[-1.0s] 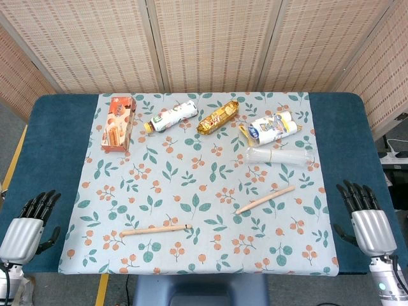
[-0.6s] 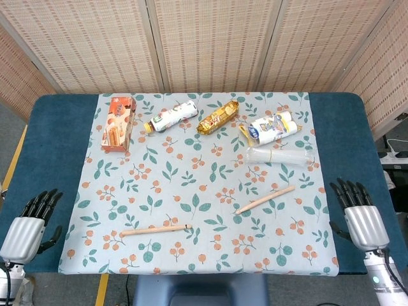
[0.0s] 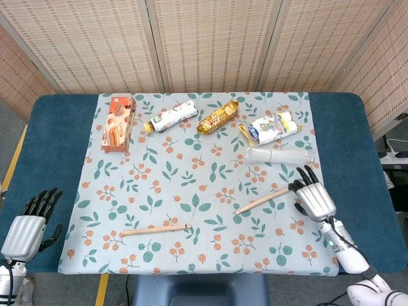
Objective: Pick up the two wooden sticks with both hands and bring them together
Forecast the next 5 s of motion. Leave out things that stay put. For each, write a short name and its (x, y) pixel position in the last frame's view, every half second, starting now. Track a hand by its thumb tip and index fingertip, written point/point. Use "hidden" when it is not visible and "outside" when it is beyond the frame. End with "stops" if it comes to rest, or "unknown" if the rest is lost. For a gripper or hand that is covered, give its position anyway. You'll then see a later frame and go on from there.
wooden stick: (157, 229) (157, 229) (157, 229) (157, 229) (157, 229) (157, 229) (157, 229) (157, 229) (157, 228) (156, 224) (152, 200)
wooden stick: (266, 200) (266, 200) (266, 201) (267, 200) (265, 194) (267, 178) (273, 169) (277, 168) (278, 168) (279, 169) (270, 175)
left robot hand: (61, 225)/(62, 192) (61, 224)/(62, 191) (61, 224)/(62, 191) (60, 225)/(62, 192) (70, 226)/(75, 193) (106, 235)/(117, 208) (135, 240)/(148, 219) (140, 239)/(149, 221) (141, 237)/(148, 223) (141, 233)/(146, 220) (135, 212)/(139, 198)
right robot hand: (296, 204)/(289, 187) (272, 203)/(265, 189) (270, 203)/(265, 190) (270, 203)/(266, 191) (271, 196)/(266, 184) (274, 182)/(272, 171) (280, 174)/(280, 164) (284, 173)/(283, 163) (284, 172)/(284, 163) (285, 174)/(284, 164) (274, 180)/(273, 170)

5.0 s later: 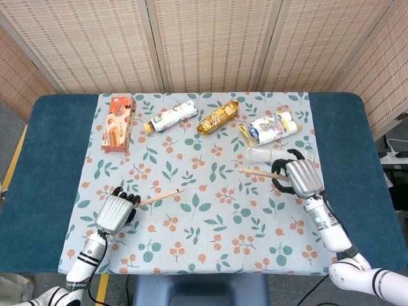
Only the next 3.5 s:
wooden stick: (152, 200) (158, 183) (167, 167) (181, 171) (186, 171) (172, 172) (147, 183) (142, 193)
wooden stick: (270, 175) (245, 182) (222, 177) (214, 176) (215, 174) (226, 175) (244, 183) (251, 189)
left robot hand: (135, 212)/(139, 198) (142, 196)/(145, 182) (149, 182)/(152, 167) (161, 186)/(165, 171) (166, 186)/(169, 171) (152, 186)/(155, 172) (129, 194)/(135, 176) (122, 201)/(133, 177)
right robot hand: (274, 180)/(273, 170) (245, 186)/(245, 177) (221, 181)/(221, 171) (213, 179)/(213, 170) (212, 178)/(212, 169) (226, 179)/(226, 169) (251, 189)/(246, 175) (262, 197)/(254, 178)

